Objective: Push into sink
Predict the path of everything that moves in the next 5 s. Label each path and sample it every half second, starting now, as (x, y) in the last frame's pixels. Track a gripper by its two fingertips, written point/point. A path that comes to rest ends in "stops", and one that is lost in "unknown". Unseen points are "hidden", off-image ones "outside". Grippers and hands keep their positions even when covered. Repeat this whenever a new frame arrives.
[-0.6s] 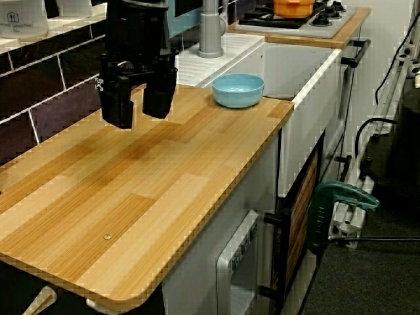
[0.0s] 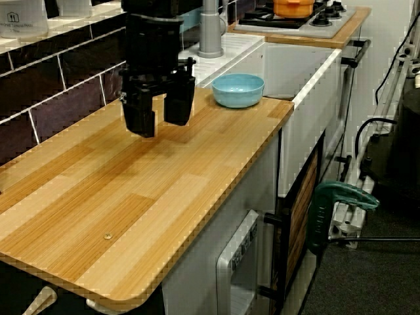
black robot gripper: (144, 135)/(175, 123) (168, 124)/(196, 114) (191, 112)/(217, 104) (204, 104)/(230, 97) (206, 103)/(231, 97) (207, 104)/(231, 98) (213, 97)/(237, 93) (225, 83)/(250, 79) (233, 79)/(257, 76) (240, 76)/(264, 73) (245, 74)/(268, 71)

